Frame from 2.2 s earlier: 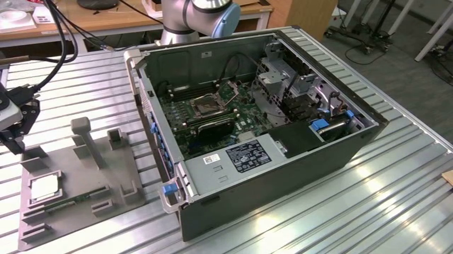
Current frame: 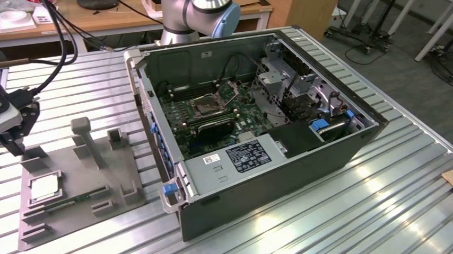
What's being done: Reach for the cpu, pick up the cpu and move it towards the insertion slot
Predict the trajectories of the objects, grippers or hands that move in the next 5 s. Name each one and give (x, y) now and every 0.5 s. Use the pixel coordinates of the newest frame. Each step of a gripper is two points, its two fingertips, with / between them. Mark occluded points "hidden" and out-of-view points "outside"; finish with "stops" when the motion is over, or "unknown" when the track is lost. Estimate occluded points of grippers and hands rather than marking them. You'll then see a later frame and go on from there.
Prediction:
black robot gripper: (18, 155)/(21, 154) (20, 158)/(23, 157) (22, 160)/(25, 160) (22, 161)/(25, 161) (23, 162)/(26, 161) (23, 162)/(26, 161) (24, 163)/(27, 162) (24, 164)/(27, 164) stops

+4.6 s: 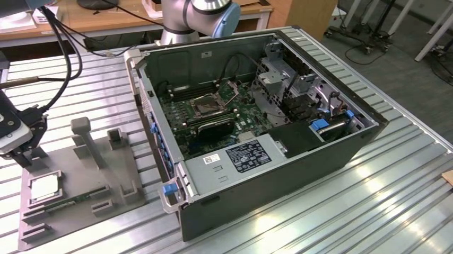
black robot gripper: (26, 167)/(28, 166) (26, 167)/(29, 166) (26, 167)/(29, 167) (26, 167)/(28, 167) (25, 167)/(28, 167) (25, 168)/(27, 167) (24, 168)/(27, 167) (24, 170)/(27, 169) (25, 171)/(28, 170) (26, 174)/(29, 173) (28, 177)/(30, 176)

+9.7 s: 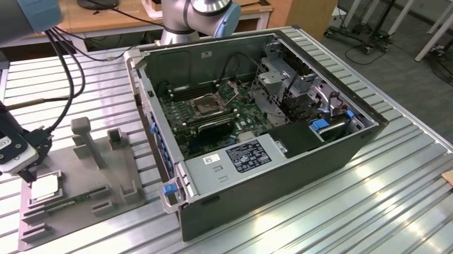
black robot gripper: (30, 181)/(33, 181) (32, 182)/(35, 182) (33, 183)/(36, 183) (35, 184)/(38, 183) (35, 185)/(38, 184) (36, 185)/(39, 185) stops

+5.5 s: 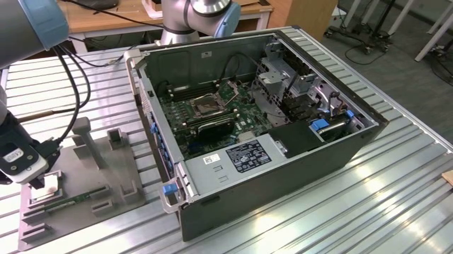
black robot gripper: (39, 188)/(42, 187) (39, 188)/(42, 187) (39, 188)/(42, 188) (39, 189)/(42, 188) (40, 189)/(42, 188) (37, 190)/(46, 188) (33, 192)/(49, 186) (30, 193)/(52, 185) stops

